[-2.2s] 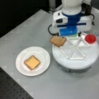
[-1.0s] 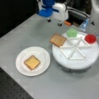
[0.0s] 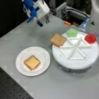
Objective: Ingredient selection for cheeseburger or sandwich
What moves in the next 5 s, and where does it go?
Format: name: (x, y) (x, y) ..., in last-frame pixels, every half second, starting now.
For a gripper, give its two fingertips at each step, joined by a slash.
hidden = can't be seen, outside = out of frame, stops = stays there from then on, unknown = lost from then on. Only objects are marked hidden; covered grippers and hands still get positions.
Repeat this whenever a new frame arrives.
brown bread slice: (58, 40) (58, 40) (58, 40) (58, 40) (58, 40) (58, 40) (58, 40) (58, 40) (58, 39) (57, 37) (55, 32)
robot gripper: (41, 26)/(48, 22) (42, 32)/(49, 27) (46, 35)/(53, 30) (50, 38)/(56, 31) (51, 39)/(57, 32) (52, 40)/(58, 33) (53, 40)/(58, 33) (53, 38)/(57, 34) (54, 37)/(56, 35) (53, 34)/(55, 33) (51, 29)/(53, 28)

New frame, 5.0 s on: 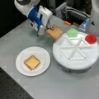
brown bread slice: (55, 32) (49, 27) (41, 26) (32, 33) (28, 39) (28, 43) (28, 47) (27, 49) (26, 51) (28, 53) (28, 54)
robot gripper: (51, 29)/(53, 28) (45, 24)/(47, 23) (38, 24)/(40, 22) (29, 30)/(31, 29) (25, 36)/(26, 35) (25, 40)/(26, 39) (25, 44)/(27, 43) (24, 46)/(26, 45) (24, 49)/(26, 48) (25, 50)/(27, 49) (26, 52)/(28, 50)

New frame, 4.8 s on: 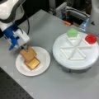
brown bread slice: (28, 54) (29, 54) (30, 56) (30, 57) (30, 58) (30, 58) (31, 60) stops
robot gripper: (26, 51)/(27, 50) (26, 52)/(28, 51) (27, 54)/(29, 53) (27, 55)/(29, 54) (28, 55)/(29, 54) (28, 55)/(29, 54) (25, 54)/(31, 52) (25, 54)/(31, 52) (24, 52)/(30, 50) (21, 46)/(28, 45) (22, 39)/(30, 41)

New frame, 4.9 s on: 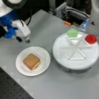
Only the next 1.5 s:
robot gripper: (21, 41)/(28, 42) (28, 34)/(37, 37) (37, 29)/(48, 33) (47, 25)/(60, 29)

